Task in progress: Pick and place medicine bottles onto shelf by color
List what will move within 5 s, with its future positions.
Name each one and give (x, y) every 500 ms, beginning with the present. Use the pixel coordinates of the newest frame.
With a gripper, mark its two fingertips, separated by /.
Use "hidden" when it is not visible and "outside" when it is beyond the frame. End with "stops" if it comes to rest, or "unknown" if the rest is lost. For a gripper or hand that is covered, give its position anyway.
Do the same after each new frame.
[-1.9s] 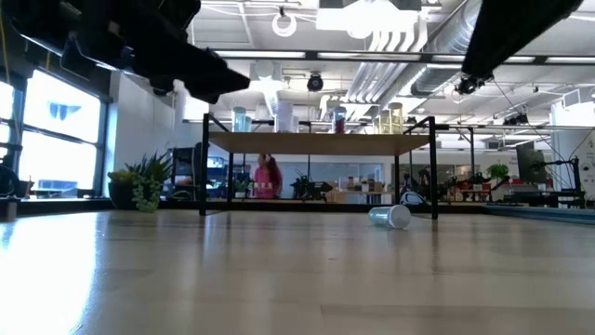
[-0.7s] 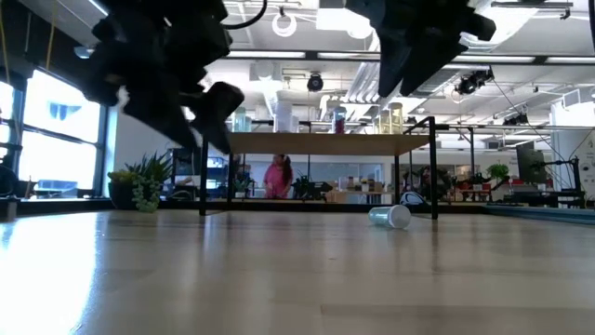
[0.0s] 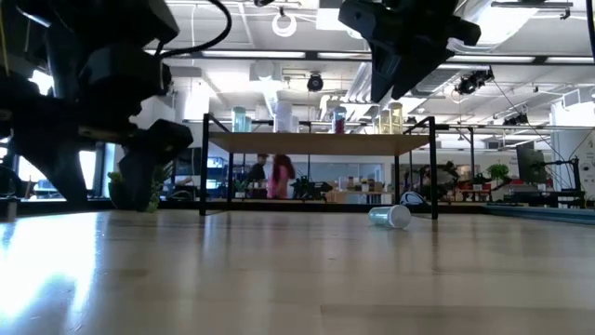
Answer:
light blue bottle with white cap: (390, 217) (390, 217) (390, 217) (390, 217) (390, 217) (391, 217) (396, 217) (377, 206) (351, 194) (286, 117) (275, 105)
robot's left gripper: (143, 207)/(88, 208) (128, 209)/(74, 208) (139, 157)/(95, 151) (141, 148)/(97, 140) (141, 148)/(97, 141) (141, 148)/(98, 140) (141, 148)/(98, 140) (140, 149)/(99, 138) (137, 151)/(108, 129) (158, 123)/(132, 93) (183, 104)/(165, 74)
robot's right gripper: (377, 102)/(395, 100) (366, 116)/(382, 114) (367, 129)/(380, 125) (370, 143)/(383, 143) (363, 161)/(379, 160) (371, 199)/(388, 194) (380, 228)/(395, 220) (384, 227)/(390, 223) (336, 202)/(341, 200) (270, 122)/(273, 122) (263, 108)/(261, 107)

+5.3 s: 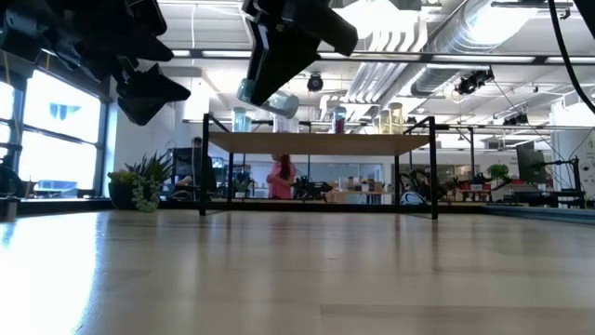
light blue bottle with white cap: (268, 98) (267, 48) (264, 12) (259, 9) hidden hidden hidden hidden hidden hidden hidden
robot's left gripper: (188, 94)/(171, 61) (196, 84)/(182, 49) (203, 81)/(188, 44) (230, 31)/outside (225, 18)/outside outside outside outside outside outside outside
robot's right gripper: (255, 103)/(252, 99) (264, 71)/(255, 62) (268, 26)/(255, 16) (264, 23)/(250, 12) outside outside outside outside outside outside outside

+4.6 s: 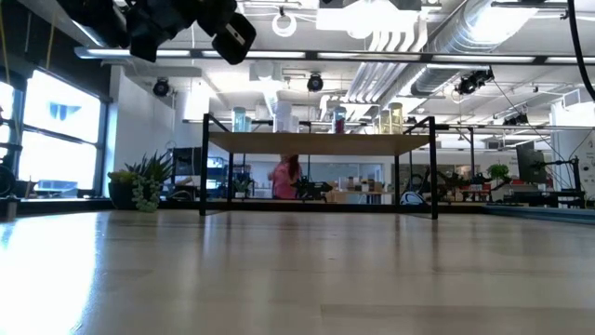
light blue bottle with white cap: hidden hidden hidden hidden (234, 7) (253, 58) (259, 60) (265, 63) (271, 65) (268, 59) (268, 51)
robot's left gripper: outside outside outside outside outside (265, 50)/(259, 40) (268, 58)/(264, 50) (273, 55)/(269, 47) (280, 57)/(279, 50) (280, 52)/(279, 46) (278, 50)/(278, 43)
robot's right gripper: outside outside outside outside outside (257, 10)/outside (280, 8)/outside outside (283, 11)/(291, 15) (334, 47)/(337, 50) (398, 94)/(398, 93)

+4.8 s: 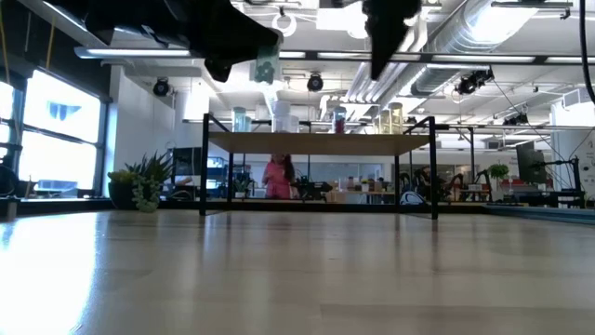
light blue bottle with white cap: (267, 56) (271, 45) (274, 34) (275, 28) (276, 25) (274, 21) (265, 20) (255, 19) (248, 20) (244, 25) (245, 26)
robot's left gripper: (278, 50)/(278, 43) (281, 40)/(280, 32) (284, 26)/(283, 18) (285, 16)/(285, 7) (285, 13)/(285, 4) (285, 11)/(284, 1) (285, 7)/outside (285, 5)/outside (285, 15)/(282, 2) (284, 15)/(284, 8) (284, 19)/(283, 12)
robot's right gripper: (373, 80)/(373, 78) (391, 97)/(393, 100) (322, 83)/(325, 87) (283, 58)/(288, 64) (274, 66)/(275, 68) (272, 51)/(272, 51) (271, 44)/(271, 44) (267, 39)/(267, 39) (267, 34)/(267, 34) (267, 45)/(267, 45) (268, 51)/(273, 59)

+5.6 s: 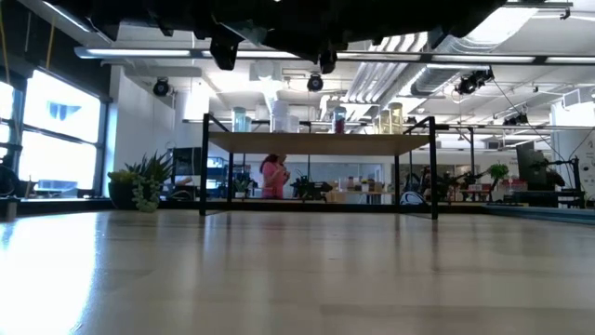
light blue bottle with white cap: (246, 27) (246, 25) (247, 25) (248, 25) (249, 25) (250, 22) (248, 22) (247, 21) (246, 19) (249, 12) (252, 5)
robot's left gripper: (284, 19)/(283, 12) (285, 14)/(284, 7) (285, 13)/(284, 7) (285, 14)/(284, 7) (285, 14)/(284, 7) (285, 8)/(285, 1) (285, 8)/(285, 1) (285, 7)/(285, 0) (286, 12)/outside outside outside
robot's right gripper: (254, 21)/(258, 38) (250, 15)/(255, 34) (250, 17)/(253, 32) (251, 21)/(253, 32) (250, 14)/(254, 37) (242, 9)/(247, 33) (244, 16)/(247, 30) (244, 19)/(246, 29) (245, 22)/(247, 31) (245, 21)/(247, 30) (246, 8)/(248, 17)

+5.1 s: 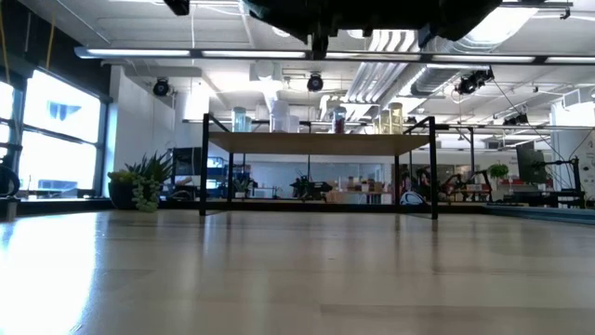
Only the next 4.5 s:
robot's right gripper: outside/(250, 9) outside outside outside outside outside outside outside outside outside

